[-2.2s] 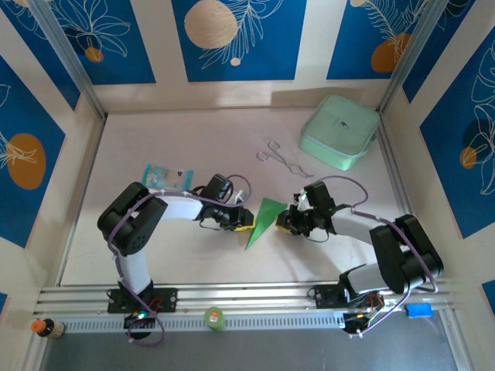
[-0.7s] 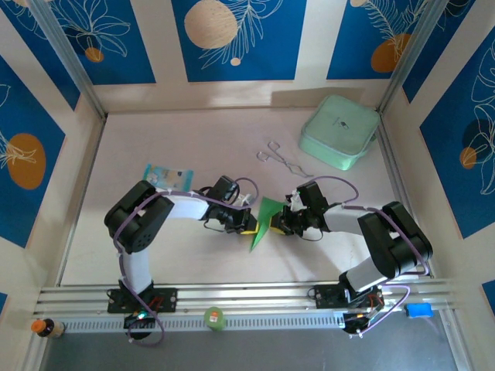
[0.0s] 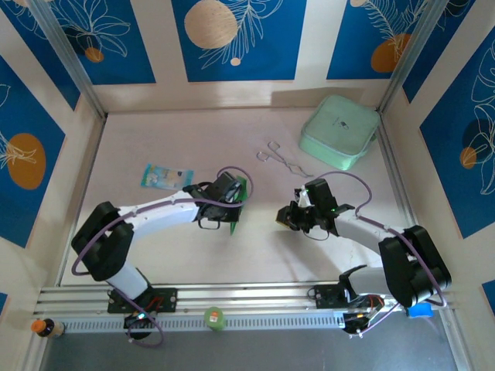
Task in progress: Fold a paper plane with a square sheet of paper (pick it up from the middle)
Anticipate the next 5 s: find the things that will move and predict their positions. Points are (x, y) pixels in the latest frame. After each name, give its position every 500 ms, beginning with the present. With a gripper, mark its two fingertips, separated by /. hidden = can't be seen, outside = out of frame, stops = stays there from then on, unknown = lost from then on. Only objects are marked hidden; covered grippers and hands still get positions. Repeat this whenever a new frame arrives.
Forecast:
green paper plane: (237, 199) (237, 205) (239, 209) (241, 212) stops
robot's left gripper: (233, 214)/(234, 214) (233, 220)/(233, 220) (235, 224)/(235, 224) (234, 224)/(238, 225) (233, 221)/(242, 222) (233, 221)/(242, 223) (234, 223)/(241, 224) (236, 225)/(241, 226) (237, 226)/(239, 226) (235, 215)/(244, 216) (233, 219)/(242, 221)
robot's right gripper: (277, 219)/(279, 220) (267, 218)/(272, 221) (249, 210)/(255, 214) (249, 213)/(249, 214) stops

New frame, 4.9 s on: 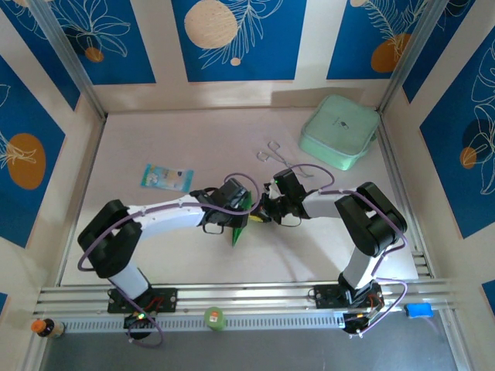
robot's left gripper: (233, 218)/(243, 219) (234, 221)/(242, 223) (235, 224)/(240, 225) (235, 226)/(239, 227) (232, 224)/(233, 225) (230, 221)/(231, 221) (229, 222)/(232, 222) (229, 222)/(234, 222) (228, 223)/(238, 223) (230, 222)/(242, 222) (227, 219)/(241, 219)
robot's right gripper: (250, 215)/(250, 215) (250, 215)/(250, 215) (250, 215)/(250, 215) (250, 215)/(250, 215) (256, 209)/(259, 211) (270, 213)/(273, 215) (270, 212)/(273, 215) (270, 212)/(273, 215) (271, 215)/(274, 217) (274, 214)/(277, 217) (292, 204)/(297, 208)

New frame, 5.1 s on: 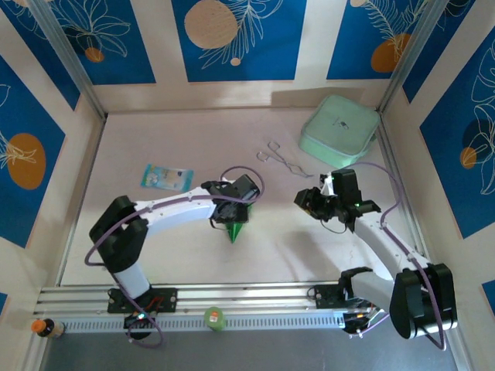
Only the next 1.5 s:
robot's left gripper: (227, 216)/(241, 216) (185, 195)/(208, 194) (144, 189)/(174, 185) (136, 183)/(166, 180)
robot's right gripper: (295, 201)/(301, 205) (320, 180)/(333, 183) (323, 182)/(338, 183) (313, 175)/(336, 174)

